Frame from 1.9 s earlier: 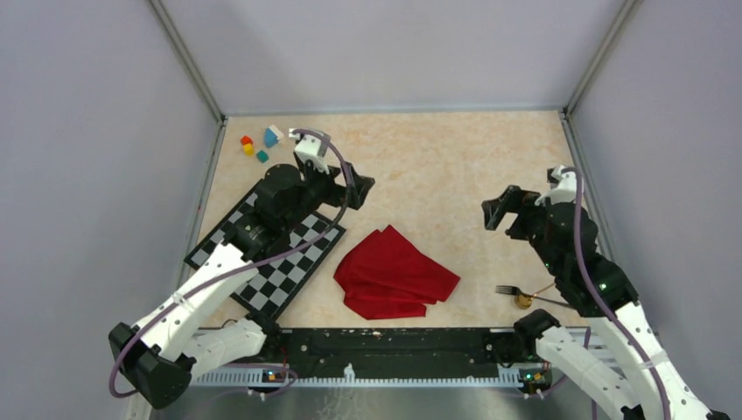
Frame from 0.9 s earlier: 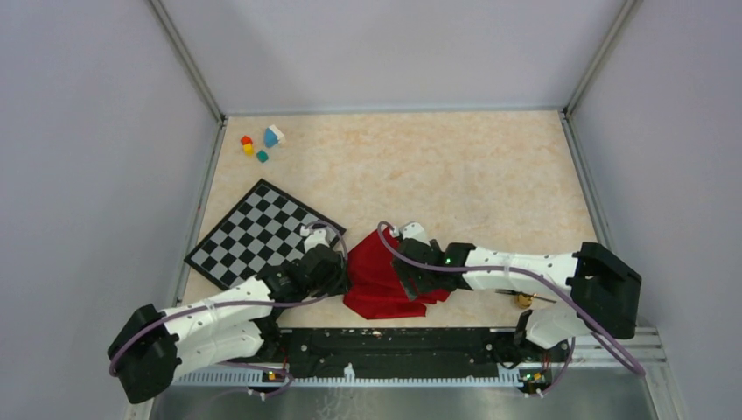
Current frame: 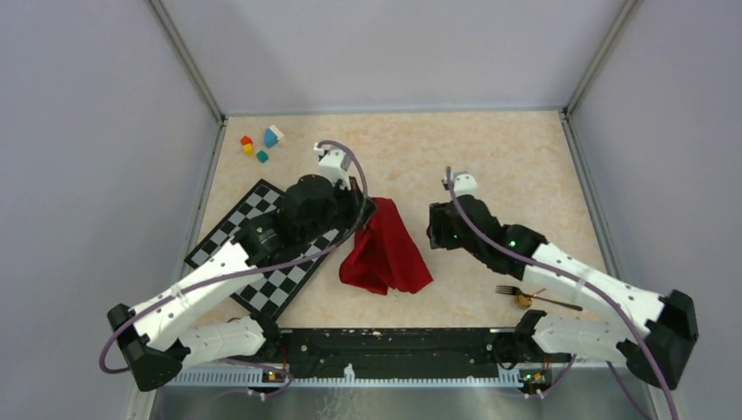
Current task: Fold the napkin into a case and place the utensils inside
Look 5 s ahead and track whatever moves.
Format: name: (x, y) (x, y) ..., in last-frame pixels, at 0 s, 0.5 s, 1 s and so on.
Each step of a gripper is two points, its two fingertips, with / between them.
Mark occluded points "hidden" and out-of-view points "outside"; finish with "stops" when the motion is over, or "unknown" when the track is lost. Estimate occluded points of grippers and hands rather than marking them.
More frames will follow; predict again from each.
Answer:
red cloth napkin: (384, 251) (395, 227) (413, 237) (416, 239) (415, 232) (416, 230) (417, 227) (432, 232) (432, 232) (432, 232) (425, 219)
robot's left gripper: (377, 205)/(377, 205) (429, 141)/(429, 141) (457, 217)/(457, 217) (461, 219)/(461, 219) (421, 165)/(421, 165) (366, 149)/(366, 149) (407, 137)/(410, 137) (357, 176)/(384, 176) (372, 181)/(397, 180) (382, 177)/(399, 177) (377, 163)/(377, 163)
robot's right gripper: (427, 231)/(447, 226) (427, 215)/(454, 212) (450, 235)/(473, 239) (442, 247)/(463, 252) (441, 179)/(441, 179) (415, 189)/(415, 189) (461, 152)/(462, 152) (471, 176)/(491, 178) (487, 197)/(502, 210) (478, 194)/(489, 207) (489, 194)/(489, 195)

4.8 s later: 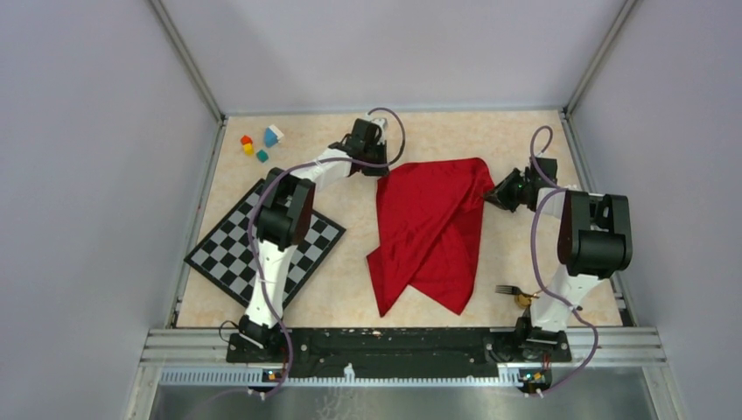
red cloth napkin: (431, 231) (415, 200) (417, 172) (423, 189) (416, 194) (412, 181) (412, 180) (418, 185) (424, 190) (427, 194) (428, 195)
robot's left gripper: (386, 173)/(387, 173) (357, 130)/(357, 130) (295, 126)/(295, 126) (337, 86)/(337, 86) (350, 128)/(372, 129) (346, 147)/(372, 145) (379, 217)/(404, 217) (397, 233)/(421, 233) (395, 245)/(420, 247) (386, 235)/(411, 237) (368, 237)/(394, 240)
robot's right gripper: (483, 196)/(484, 198) (500, 161)/(500, 161) (542, 146)/(543, 146) (544, 114)/(544, 114) (501, 124)/(515, 126) (455, 181)/(470, 183) (460, 207)/(471, 210) (491, 209)/(502, 214) (497, 223)/(509, 229) (516, 207)/(540, 221) (522, 241)/(538, 249)

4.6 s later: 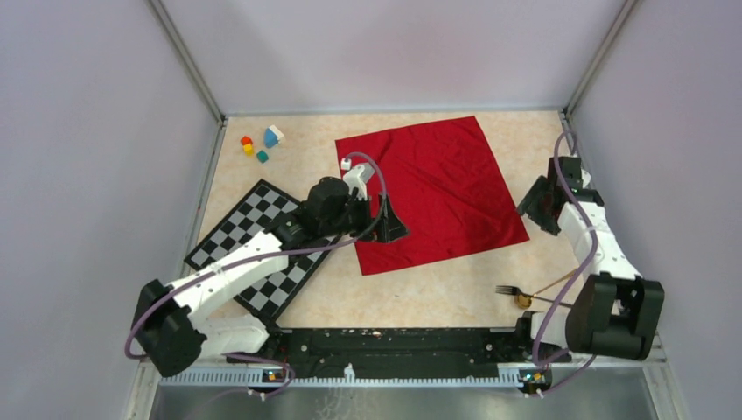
red cloth napkin: (428, 195) (428, 195) (427, 195) (426, 195) (425, 196) (425, 198) (425, 198) (425, 198) (435, 198) (455, 198) (444, 205)
robot's left gripper: (384, 229)/(408, 231) (363, 235)/(389, 238) (356, 236)/(383, 240) (355, 236)/(382, 241) (346, 272)/(374, 264) (353, 274)/(368, 263) (355, 280)/(366, 269) (359, 278)/(365, 271) (354, 253)/(354, 253) (316, 159)/(316, 159) (361, 114)/(361, 114)
robot's right gripper: (523, 215)/(542, 227) (523, 239)/(539, 247) (521, 236)/(536, 243) (521, 234)/(525, 236) (520, 243)/(521, 243) (523, 240)/(523, 240) (522, 241)/(522, 241) (522, 241)/(522, 241) (517, 219)/(518, 220) (591, 180)/(592, 180) (556, 125)/(557, 125)

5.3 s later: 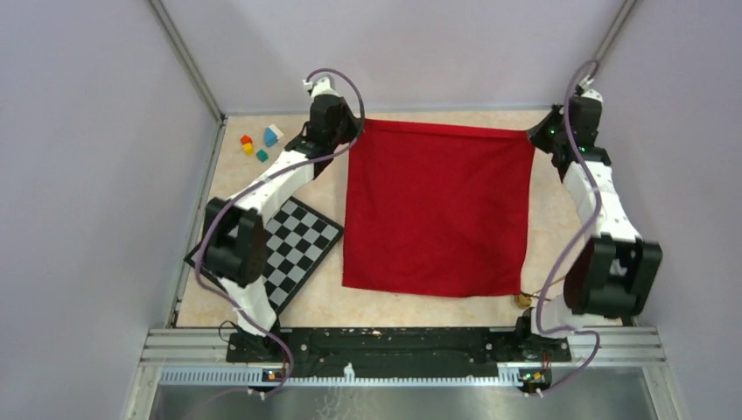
red cloth napkin: (438, 209) (431, 186) (438, 192) (438, 190) (439, 184) (442, 183) (441, 196) (441, 201) stops
robot's left gripper: (360, 123)/(360, 123) (371, 129)/(371, 129) (372, 143)/(372, 143) (372, 123)/(372, 123) (371, 126)/(371, 126) (370, 129)/(370, 129) (365, 188)/(365, 188) (373, 222)/(373, 222) (370, 231)/(370, 231) stops
robot's right gripper: (531, 132)/(531, 132) (502, 135)/(502, 135) (523, 135)/(524, 135) (516, 130)/(517, 131) (517, 110)/(517, 111) (510, 134)/(511, 134) (511, 185)/(511, 185) (520, 207)/(520, 207) (519, 214)/(519, 214) stops

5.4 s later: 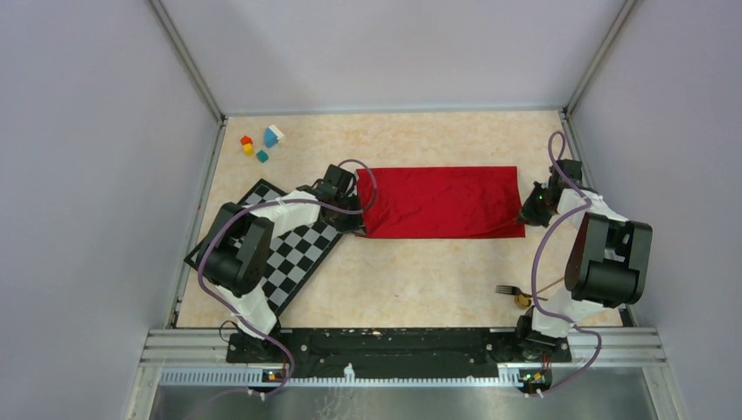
robot's left gripper: (366, 232)/(366, 232) (364, 232)/(365, 231) (357, 218)/(374, 215) (365, 226)/(383, 222) (371, 168)/(390, 160) (366, 168)/(383, 159) (368, 163)/(386, 155) (377, 167)/(398, 159) (371, 188)/(391, 187) (367, 192)/(387, 194) (376, 199)/(394, 200)
robot's right gripper: (518, 220)/(518, 220) (516, 223)/(517, 224) (509, 205)/(523, 213) (501, 224)/(514, 231) (491, 160)/(506, 169) (494, 165)/(506, 175) (488, 157)/(499, 166) (488, 171)/(504, 178) (487, 217)/(491, 219) (504, 220)/(516, 226) (508, 193)/(528, 197)

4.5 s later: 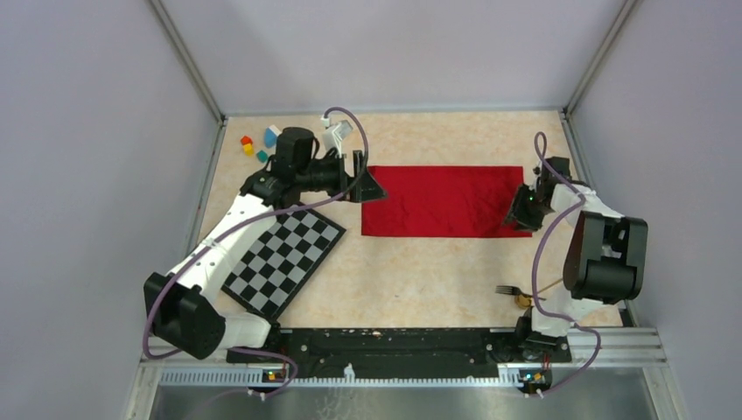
red cloth napkin: (445, 202) (445, 202) (445, 202) (445, 202) (446, 202) (461, 205) (465, 205) (433, 206) (424, 207) (452, 207) (449, 207)
robot's left gripper: (367, 192)/(387, 194) (376, 199)/(394, 200) (380, 203)/(397, 203) (380, 203)/(397, 203) (379, 202)/(396, 203) (378, 203)/(396, 205) (376, 206)/(394, 207) (372, 207)/(390, 207) (366, 208)/(384, 205) (384, 211)/(401, 201) (393, 217)/(398, 214)
robot's right gripper: (504, 223)/(514, 228) (507, 191)/(527, 196) (511, 197)/(531, 200) (508, 203)/(528, 205) (514, 204)/(518, 204) (524, 208)/(524, 208) (537, 197)/(537, 197) (458, 200)/(458, 200) (478, 199)/(478, 198) (526, 191)/(526, 191) (499, 178)/(500, 177)

